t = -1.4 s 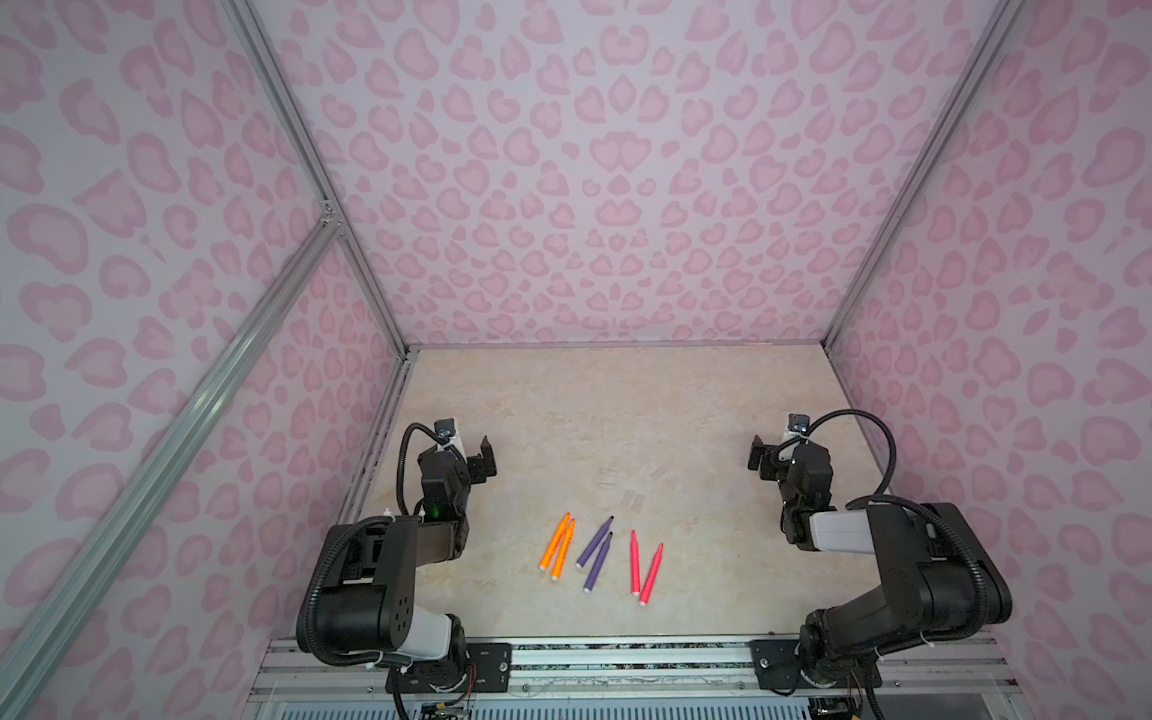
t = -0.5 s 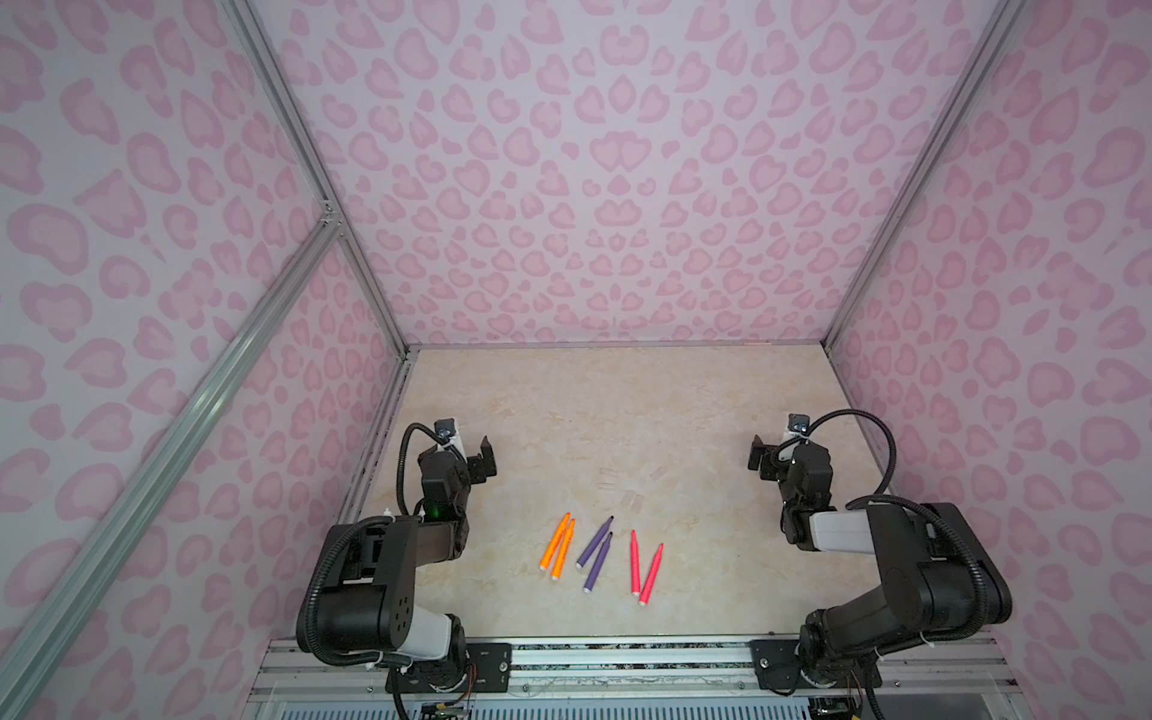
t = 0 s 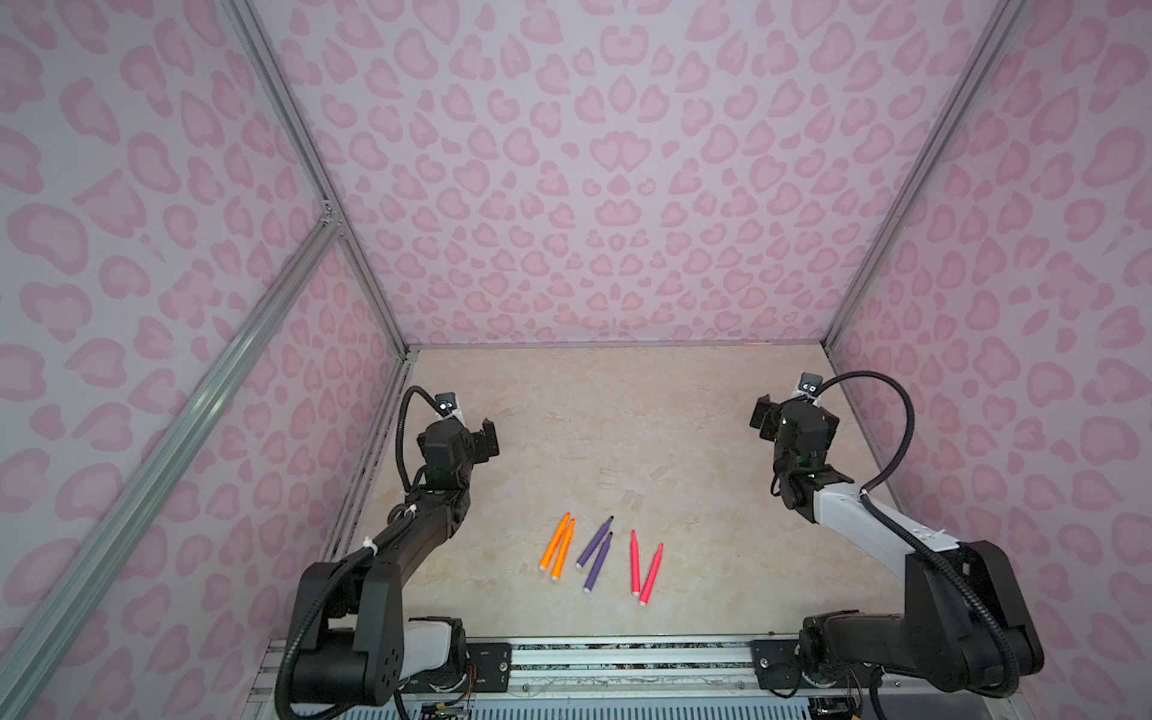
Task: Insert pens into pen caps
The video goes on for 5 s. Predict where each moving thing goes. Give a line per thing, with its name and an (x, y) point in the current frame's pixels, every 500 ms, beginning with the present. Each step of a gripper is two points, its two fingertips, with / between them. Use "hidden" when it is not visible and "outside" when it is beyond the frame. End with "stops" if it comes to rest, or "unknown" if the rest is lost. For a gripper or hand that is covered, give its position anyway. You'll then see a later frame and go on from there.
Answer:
orange pen: (554, 542) (554, 542) (554, 542) (554, 542) (554, 542) (554, 542) (555, 542) (557, 542) (559, 542) (571, 503) (587, 486)
robot's left gripper: (441, 428)/(486, 421) (458, 427)/(503, 428) (416, 481)/(454, 465) (485, 532)/(513, 515) (528, 529)/(557, 527) (542, 528)/(565, 531) (540, 540)/(565, 543) (546, 542)/(566, 545) (555, 540)/(561, 541) (569, 506)/(575, 506) (587, 483)/(593, 483)
robot's right gripper: (768, 397)/(818, 409) (749, 405)/(787, 426) (733, 401)/(760, 423) (659, 422)/(686, 432) (669, 435)/(694, 445) (677, 436)/(703, 447) (681, 439)/(707, 450) (686, 442)/(712, 453) (687, 440)/(713, 451) (642, 458)/(670, 466) (595, 468)/(613, 472)

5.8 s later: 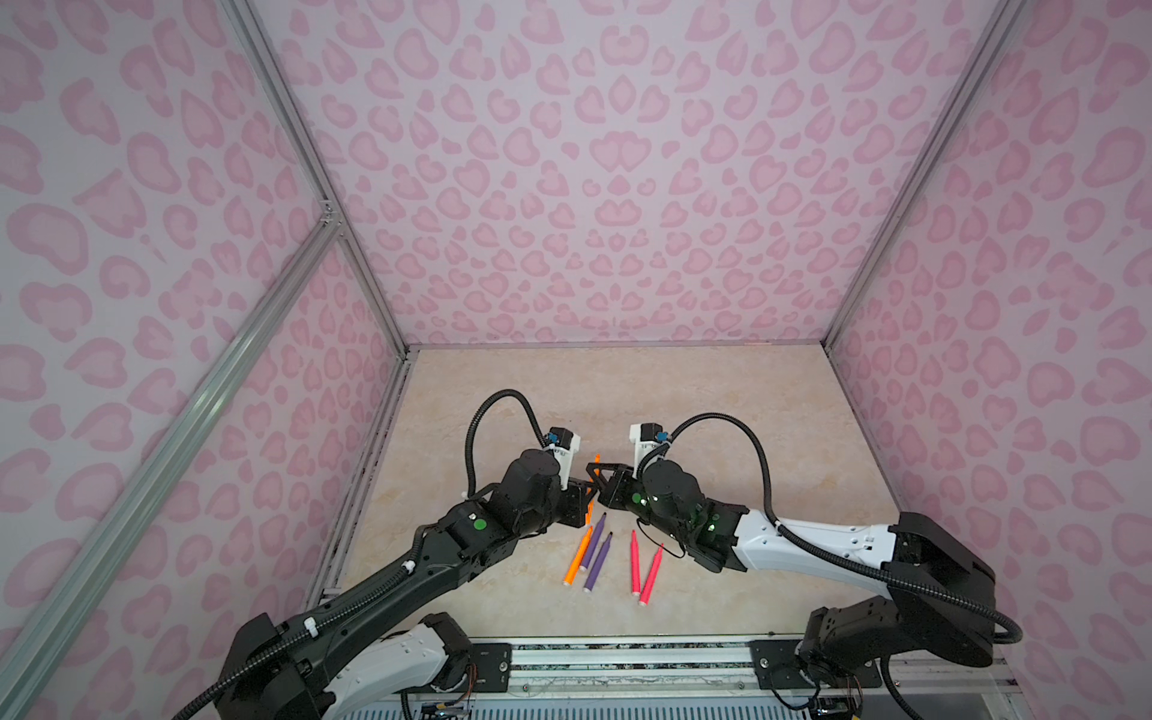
orange pen: (594, 488) (594, 487) (594, 486) (558, 461) (538, 455) (540, 455) (544, 454) (547, 454) stops
robot's left gripper: (591, 487)/(597, 488) (593, 491)/(602, 493) (593, 487)/(599, 489) (560, 462)/(567, 461) (537, 454)/(544, 452) (538, 460)/(545, 458) (544, 457)/(551, 456) (548, 457)/(555, 456) stops
robot's right gripper: (590, 468)/(591, 468) (586, 467)/(589, 468) (587, 466)/(590, 466) (603, 457)/(624, 460) (672, 456)/(691, 464) (653, 461)/(673, 465) (653, 467)/(671, 470) stops

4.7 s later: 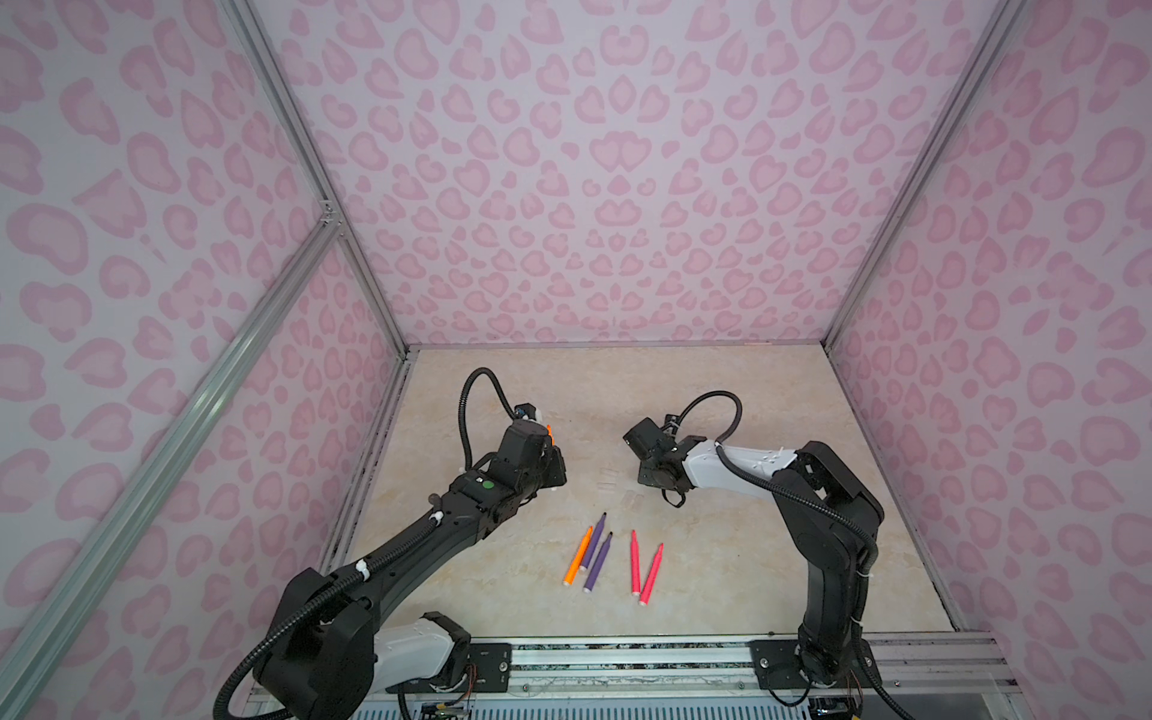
orange pen: (553, 454) (554, 454) (603, 470) (635, 490) (648, 495) (646, 491) (644, 490) (641, 490) (634, 490) (627, 493) (624, 502)
clear pen cap: (639, 473) (639, 473) (657, 452) (679, 427) (668, 419) (657, 430) (654, 435) (649, 442) (643, 447) (635, 454) (632, 463)
robot's left gripper: (553, 458)/(560, 457) (555, 458)/(562, 457) (607, 468)/(613, 470) (643, 490)/(647, 494) (656, 496)/(661, 500) (654, 493)/(659, 497) (651, 490)/(656, 494) (649, 489)/(654, 493) (641, 487)/(646, 490) stops
robot's right gripper: (656, 472)/(667, 474) (658, 470)/(662, 470) (666, 439)/(669, 440) (679, 419)/(682, 421) (669, 415)/(672, 416) (659, 426)/(662, 427) (656, 432)/(659, 433) (649, 440)/(652, 441) (639, 444)/(641, 445) (635, 447)/(637, 448) (632, 457)/(634, 457)

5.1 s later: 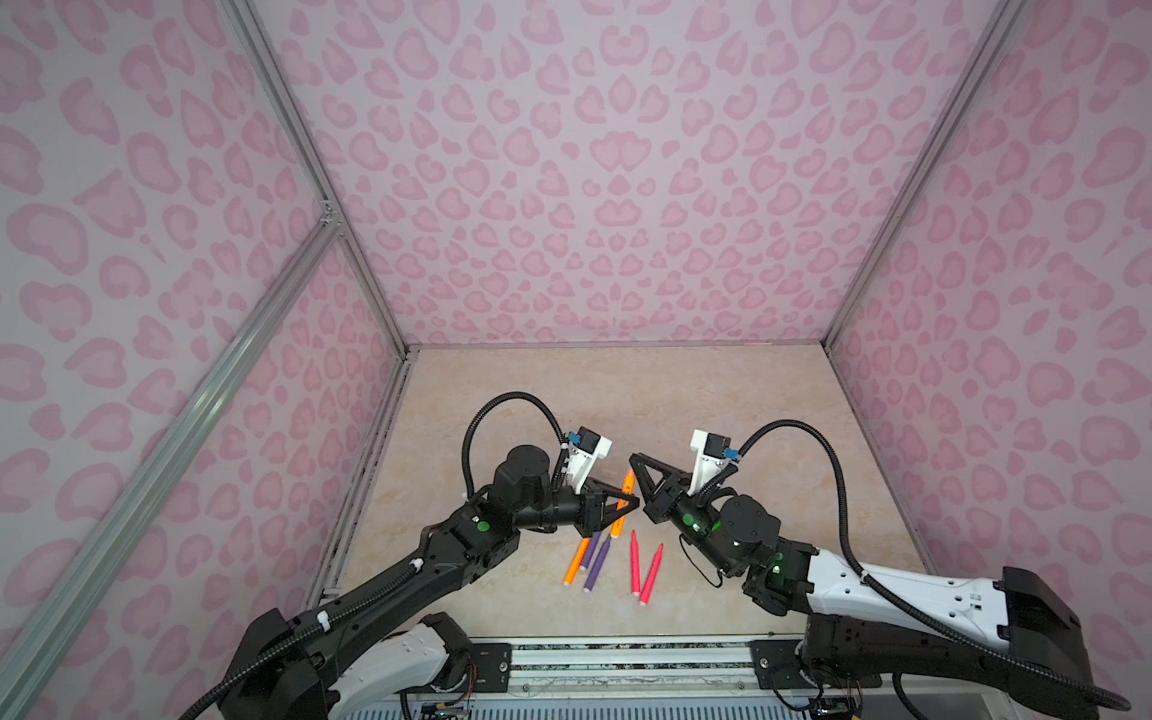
orange pen: (623, 504) (617, 509) (610, 475) (529, 466) (521, 469) (514, 473) stops
clear pen cap: (632, 464) (628, 472) (616, 441) hidden hidden hidden hidden hidden (500, 454) stops
robot's left gripper: (633, 496)/(637, 499) (627, 501)/(630, 504) (620, 474)/(625, 477) (530, 467)/(536, 464) (503, 479)/(510, 476) (503, 476)/(514, 472) (499, 478)/(524, 468) (538, 496)/(566, 495) (560, 537)/(582, 543) (570, 547)/(589, 554) (564, 546)/(586, 554)
robot's right gripper: (630, 461)/(632, 461) (628, 469)/(630, 469) (624, 457)/(642, 456) (670, 441)/(700, 448) (686, 446)/(719, 453) (700, 446)/(733, 454) stops

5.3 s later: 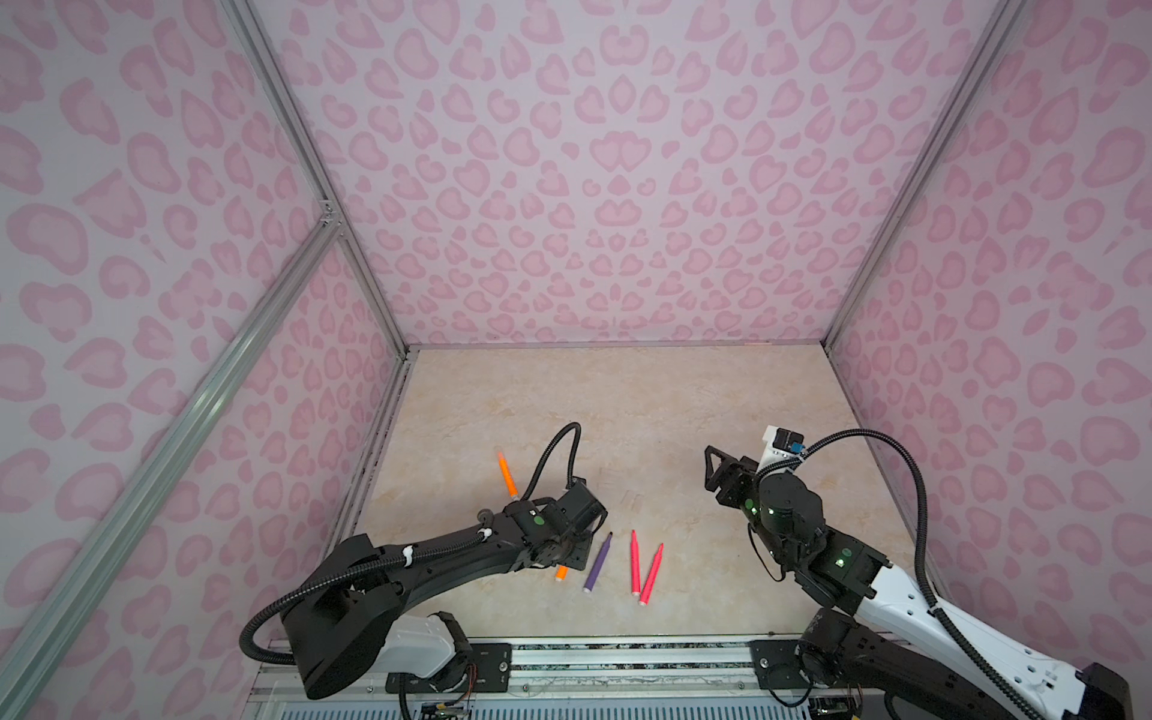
orange pen: (571, 553) (570, 552) (569, 551) (569, 551) (569, 551) (569, 551) (569, 551) (569, 551) (569, 551) (569, 551) (565, 530)

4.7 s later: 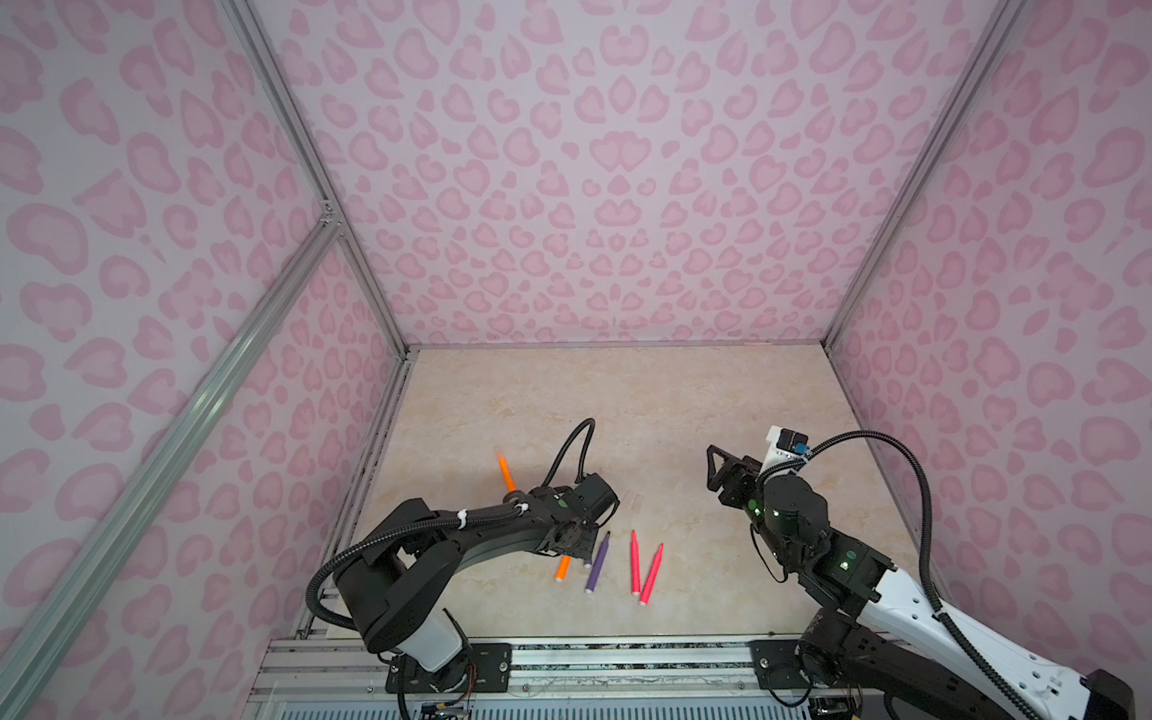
orange pen: (569, 551) (563, 516) (549, 486) (557, 473) (560, 470) (562, 470) (562, 470) (563, 470) stops
robot's left gripper: (567, 544)/(574, 547) (561, 528)/(568, 529) (544, 455)/(552, 454) (556, 459)/(563, 458) (557, 456)/(564, 455) (558, 457)/(564, 456) (559, 457)/(566, 457) (562, 457)/(568, 457) stops
robot's right gripper: (710, 448)/(742, 458) (699, 451)/(730, 460) (642, 468)/(666, 472) (636, 485)/(657, 488) (634, 494)/(652, 496) (631, 498)/(647, 500) stops

